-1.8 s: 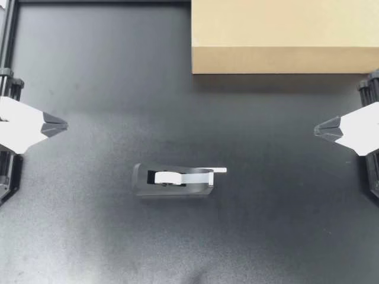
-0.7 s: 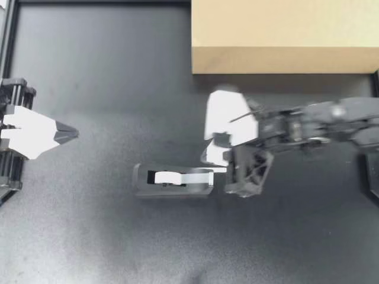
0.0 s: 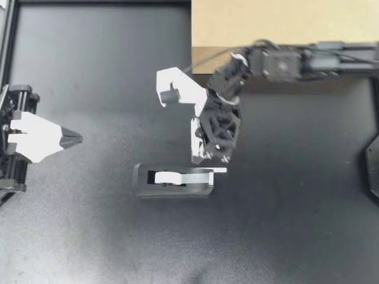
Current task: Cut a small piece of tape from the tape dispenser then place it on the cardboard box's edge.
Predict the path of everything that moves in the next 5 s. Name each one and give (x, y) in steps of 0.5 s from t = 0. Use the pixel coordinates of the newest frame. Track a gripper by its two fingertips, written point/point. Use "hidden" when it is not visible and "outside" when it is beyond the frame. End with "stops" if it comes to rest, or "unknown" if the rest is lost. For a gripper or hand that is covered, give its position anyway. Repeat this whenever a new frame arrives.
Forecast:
small piece of translucent tape: (203, 178) (203, 178) (203, 178) (204, 178) (205, 177) (207, 177) (220, 179) (224, 178) (225, 177) (216, 165) (205, 150)
robot's left gripper: (71, 140)/(71, 141) (77, 143)/(77, 143) (78, 143)/(78, 143) (79, 143)/(79, 143) (79, 143)/(79, 143) (79, 143)/(79, 143) (79, 143)/(79, 143) (79, 143)/(79, 143) (79, 143)/(79, 143) (119, 140)/(119, 140) (168, 140)/(168, 141)
robot's right gripper: (196, 160)/(196, 160) (196, 162)/(196, 157) (201, 172)/(200, 161) (200, 180)/(200, 169) (199, 181)/(199, 177) (196, 176)/(196, 176) (216, 180)/(216, 180) (223, 179)/(223, 179) (226, 181)/(226, 180) (214, 136)/(214, 135) (205, 140)/(205, 139)

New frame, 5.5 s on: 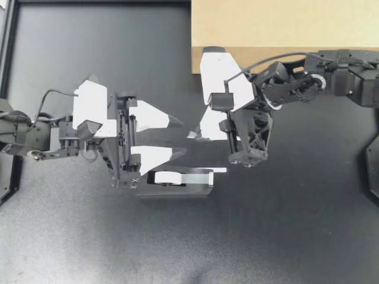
small piece of translucent tape: (194, 135) (188, 135) (187, 135) (190, 133) (193, 97) (195, 42) (197, 39) (194, 43) stops
robot's left gripper: (174, 125)/(176, 157) (176, 130)/(178, 156) (177, 140)/(177, 142) (177, 141)/(177, 143) (177, 101)/(177, 102) (194, 44)/(194, 44) (190, 39)/(191, 39) (185, 44)/(186, 44) (182, 45)/(183, 45) (182, 45)/(182, 45) (173, 46)/(183, 47)
robot's right gripper: (200, 136)/(200, 135) (190, 135)/(190, 134) (190, 138)/(190, 137) (190, 147)/(188, 125) (218, 103)/(221, 75) (229, 42)/(230, 39) (212, 37)/(212, 37) (208, 40)/(208, 40) (203, 40)/(203, 40) (197, 36)/(197, 36) (197, 34)/(197, 34)

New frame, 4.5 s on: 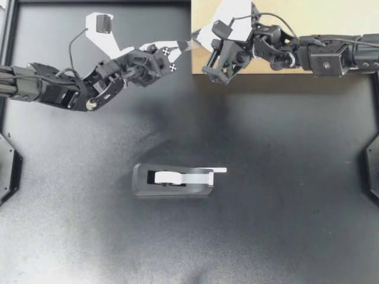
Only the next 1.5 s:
robot's left gripper: (182, 45)/(182, 45) (173, 46)/(183, 47) (167, 88)/(174, 106) (159, 119)/(162, 143)
robot's right gripper: (197, 36)/(197, 36) (197, 34)/(197, 34) (198, 76)/(198, 76) (216, 120)/(216, 120)

